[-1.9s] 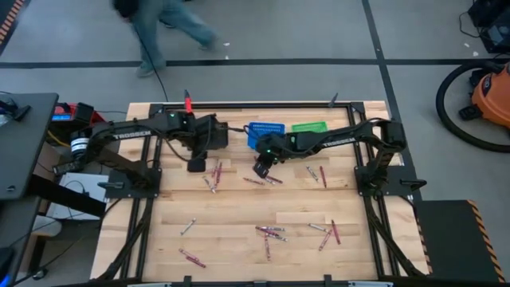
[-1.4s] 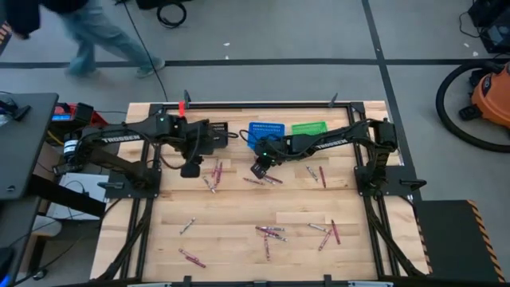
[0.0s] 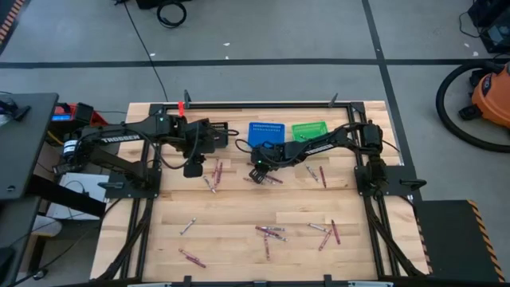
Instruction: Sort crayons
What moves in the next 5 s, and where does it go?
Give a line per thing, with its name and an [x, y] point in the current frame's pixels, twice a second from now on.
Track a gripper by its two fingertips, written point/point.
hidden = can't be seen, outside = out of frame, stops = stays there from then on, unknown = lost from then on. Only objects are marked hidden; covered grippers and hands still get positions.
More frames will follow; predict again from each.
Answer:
purple crayon: hidden hidden hidden [258, 158] [262, 145] [267, 132] [268, 131] [270, 135] stops
robot's left gripper: [206, 154]/[205, 160] [206, 153]/[206, 160] [206, 153]/[206, 160] [206, 153]/[206, 160] [206, 153]/[206, 160] [206, 153]/[206, 159] [209, 153]/[210, 159] [212, 153]/[214, 159] [214, 150]/[217, 155] [212, 145]/[214, 150] [207, 153]/[211, 158]
robot's right gripper: [258, 165]/[262, 161] [261, 163]/[262, 162] [261, 164]/[261, 164] [258, 160]/[258, 159] [266, 138]/[267, 138] [271, 132]/[272, 131] [270, 133]/[271, 132] [271, 135]/[271, 134] [271, 136]/[272, 134] [273, 132]/[275, 129] [271, 132]/[272, 129]

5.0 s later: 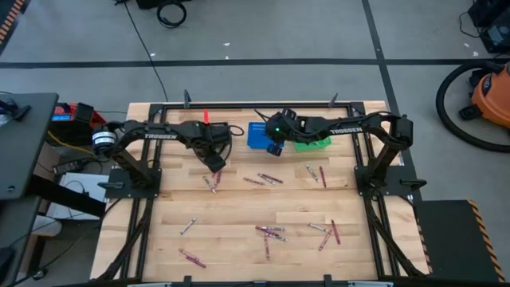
pink crayon: [214, 169] [214, 169] [214, 169] [214, 169] [213, 169] [211, 168] [211, 165] [207, 161] [206, 151] [205, 140] [205, 132]
robot's left gripper: [207, 153]/[211, 158] [212, 160]/[217, 163] [217, 160]/[221, 164] [215, 158]/[219, 162] [214, 160]/[218, 163] [216, 161]/[216, 162] [217, 160]/[217, 161] [214, 158]/[214, 158] [212, 145]/[212, 146] [214, 133]/[214, 134] [216, 131]/[216, 131]
robot's right gripper: [271, 132]/[272, 129] [270, 133]/[272, 130] [271, 134]/[272, 131] [270, 138]/[271, 135] [270, 139]/[271, 136] [270, 139]/[271, 135] [269, 139]/[271, 135] [270, 139]/[271, 135] [271, 139]/[272, 136] [270, 142]/[272, 138] [273, 151]/[274, 148]

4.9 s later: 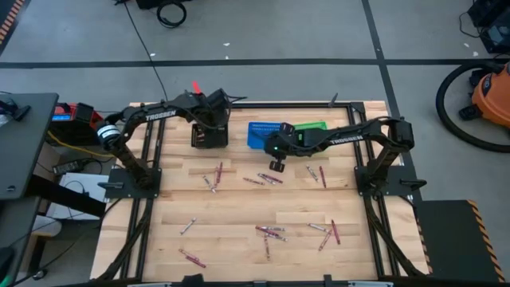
robot's left gripper: [215, 131]/[215, 132] [216, 133]/[216, 134] [215, 132]/[215, 134] [215, 132]/[216, 136] [217, 134]/[218, 138] [217, 155]/[217, 159] [216, 170]/[215, 174] stops
robot's right gripper: [272, 149]/[273, 146] [276, 157]/[278, 153] [292, 163]/[294, 160] [307, 172]/[309, 169] [311, 175]/[314, 173] [310, 176]/[312, 173] [309, 171]/[311, 169] [312, 173]/[314, 171] [312, 175]/[313, 174] [306, 173]/[306, 173] [307, 174]/[307, 173]

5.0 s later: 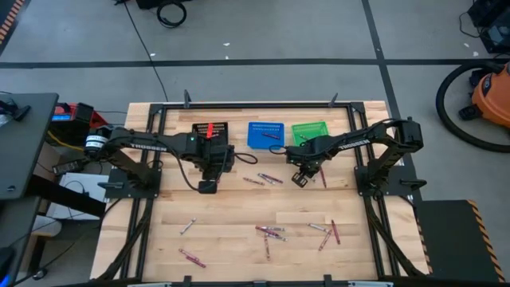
gray crayon: [308, 175] hidden hidden hidden hidden hidden hidden [303, 144] stops
robot's left gripper: [218, 171]/[217, 175] [218, 171]/[217, 175] [219, 171]/[218, 175] [220, 171]/[219, 175] [220, 171]/[220, 175] [221, 170]/[220, 175] [224, 170]/[224, 175] [227, 176]/[227, 180] [238, 197]/[237, 201] [252, 214]/[251, 218] [257, 221]/[256, 226]
robot's right gripper: [307, 174]/[307, 173] [305, 173]/[306, 172] [306, 148]/[306, 148] [307, 132]/[307, 132] [309, 135]/[309, 135] [309, 136]/[311, 134] [306, 139]/[308, 136] [303, 151]/[306, 148] [302, 160]/[305, 157] stops

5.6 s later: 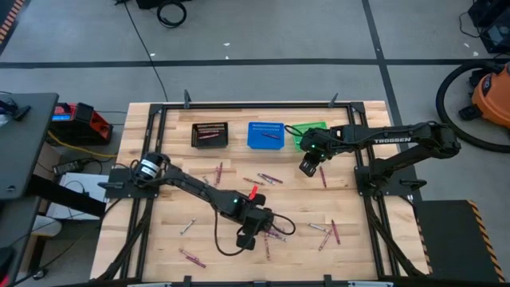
purple crayon: [267, 231] [267, 231] [267, 231] [267, 231] [267, 232] [267, 234] hidden hidden [268, 138] stops
gray crayon: [276, 237] [276, 237] [276, 237] [276, 237] [276, 237] [274, 240] [270, 250] stops
robot's left gripper: [260, 225]/[259, 229] [260, 229]/[259, 233] [259, 223]/[258, 228] [258, 227]/[257, 231] [258, 227]/[257, 231] [255, 233]/[255, 234] [258, 221]/[258, 221] [257, 178]/[257, 179] [258, 142]/[258, 143] [255, 131]/[255, 132] [258, 135]/[258, 139]
robot's right gripper: [304, 161]/[306, 158] [303, 162]/[306, 159] [303, 163]/[305, 160] [303, 163]/[305, 160] [304, 163]/[306, 160] [304, 163]/[306, 160] [304, 163]/[306, 160] [310, 165]/[312, 161] [311, 165]/[312, 162] [316, 167]/[318, 163] [316, 164]/[317, 161]

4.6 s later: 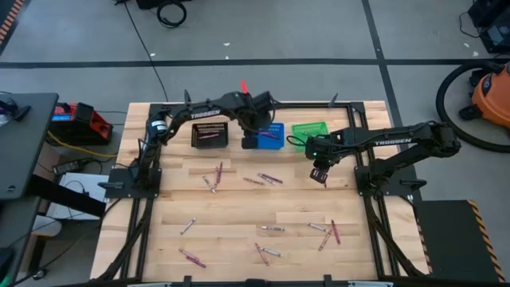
robot's left gripper: [256, 133]/[256, 135] [257, 134]/[257, 139] [250, 137]/[249, 142] [239, 157]/[238, 161] [226, 160]/[225, 165] [218, 166]/[218, 171] [223, 167]/[223, 172] [226, 166]/[226, 171] [227, 162]/[227, 167] stops
robot's right gripper: [316, 166]/[317, 162] [316, 164]/[317, 161] [302, 159]/[304, 155] [292, 161]/[293, 157] [285, 171]/[286, 167] [279, 174]/[280, 170] [276, 178]/[277, 174] stops

